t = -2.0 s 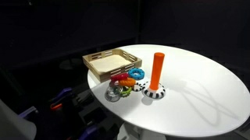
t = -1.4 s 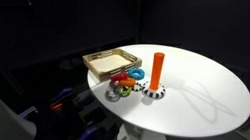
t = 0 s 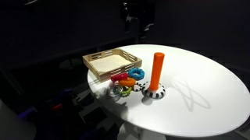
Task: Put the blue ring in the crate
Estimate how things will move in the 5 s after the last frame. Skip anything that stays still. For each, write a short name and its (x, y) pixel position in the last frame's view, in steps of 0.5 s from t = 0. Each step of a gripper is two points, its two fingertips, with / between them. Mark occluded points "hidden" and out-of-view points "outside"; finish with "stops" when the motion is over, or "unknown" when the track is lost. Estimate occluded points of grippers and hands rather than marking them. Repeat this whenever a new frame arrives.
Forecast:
gripper: (142, 38)/(128, 33) (143, 43)/(129, 38) (144, 46)/(130, 41) (145, 59)/(132, 53) (147, 70)/(134, 63) (146, 77)/(135, 69) (146, 79)/(135, 71) (147, 79)/(136, 72) (148, 80)/(137, 72) (148, 80)/(137, 73) (147, 81)/(138, 75)

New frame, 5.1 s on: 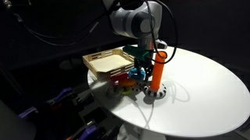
blue ring: (137, 74) (139, 71) (138, 63) (137, 54) (134, 46) (124, 46) (118, 50) (116, 56) (115, 60) (117, 62) (117, 63)
gripper: (146, 81)/(139, 76) (146, 78)/(142, 75) (149, 67)/(145, 65) (146, 56)/(142, 54) (142, 49)/(137, 48) (130, 49)/(126, 47) (122, 55)/(118, 53) (120, 61)/(116, 59) (122, 64)/(118, 62) (124, 65)/(119, 64) (128, 64)/(118, 60)

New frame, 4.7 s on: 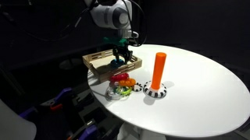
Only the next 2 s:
gripper: (125, 65)/(118, 63) (129, 61)/(119, 57) (131, 54)/(120, 51) (132, 50)/(119, 46) (133, 44)/(120, 40)

